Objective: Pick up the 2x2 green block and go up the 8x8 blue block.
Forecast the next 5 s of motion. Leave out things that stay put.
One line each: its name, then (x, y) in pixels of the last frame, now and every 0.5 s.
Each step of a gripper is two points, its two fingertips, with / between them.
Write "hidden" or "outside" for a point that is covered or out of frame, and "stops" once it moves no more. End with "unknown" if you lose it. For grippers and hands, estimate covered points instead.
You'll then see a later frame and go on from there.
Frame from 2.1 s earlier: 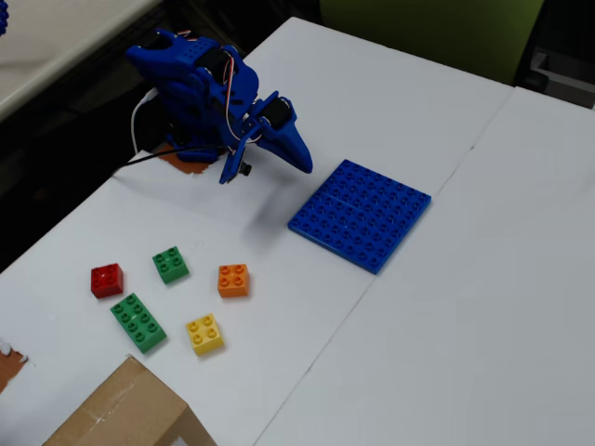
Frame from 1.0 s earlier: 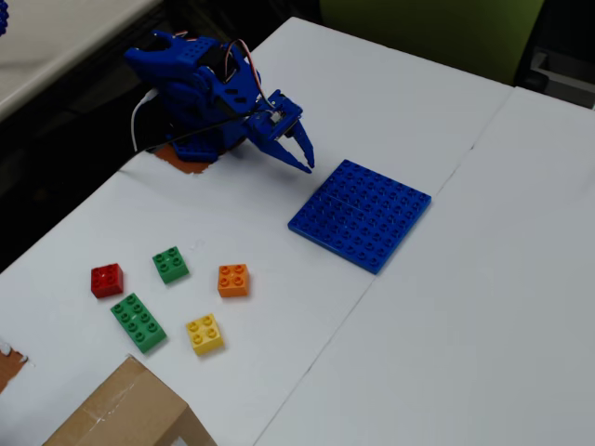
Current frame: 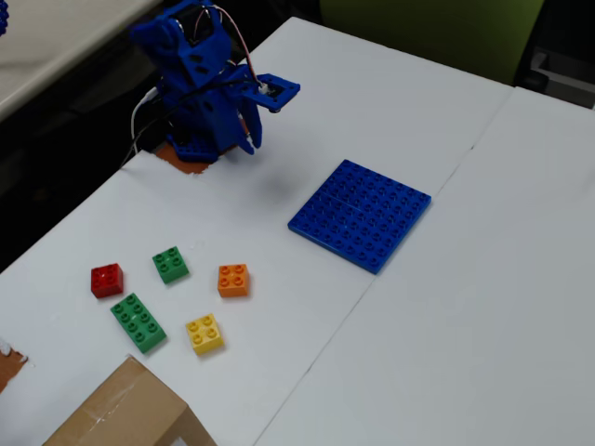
green 2x2 block: (170, 265) (170, 265) (170, 265) (170, 265) (170, 265) hidden hidden hidden hidden (196, 218) (233, 181)
blue robot gripper: (252, 154)/(258, 147) (220, 182)/(246, 159) (188, 210)/(234, 171) (164, 241)/(218, 197) (144, 275)/(201, 231) (148, 276)/(204, 234) (149, 277)/(190, 250) (158, 261)/(194, 238) (167, 245)/(198, 226) (181, 225)/(209, 209) (217, 188)/(245, 170)

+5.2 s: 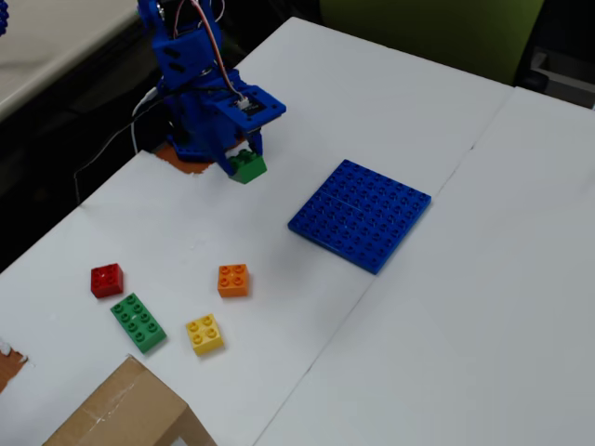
green 2x2 block: (247, 166) (283, 116) (325, 93) (354, 102) (366, 116) (368, 124) (370, 132) stops
blue robot gripper: (232, 174)/(259, 154) (268, 124)/(292, 101) (311, 103)/(332, 76) (342, 112)/(361, 86) (354, 127)/(372, 101) (355, 134)/(375, 109) (357, 141)/(377, 117) stops

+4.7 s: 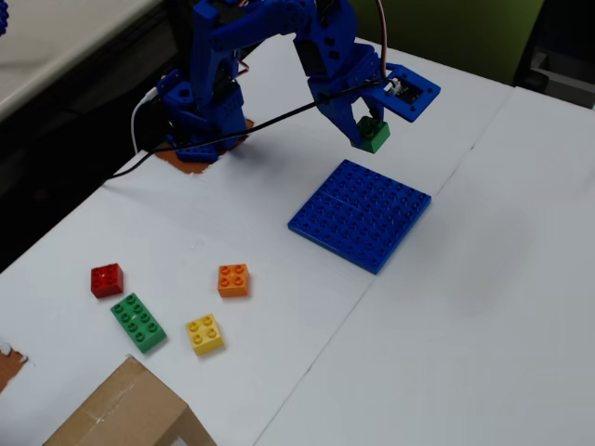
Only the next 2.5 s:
green 2x2 block: (371, 135) (371, 135) (371, 135) (369, 137) (364, 142) (360, 148)
blue robot gripper: (358, 144)/(378, 121) (358, 144)/(378, 121) (358, 144)/(378, 121) (356, 146)/(377, 123) (351, 152)/(373, 129) (346, 157)/(367, 135)

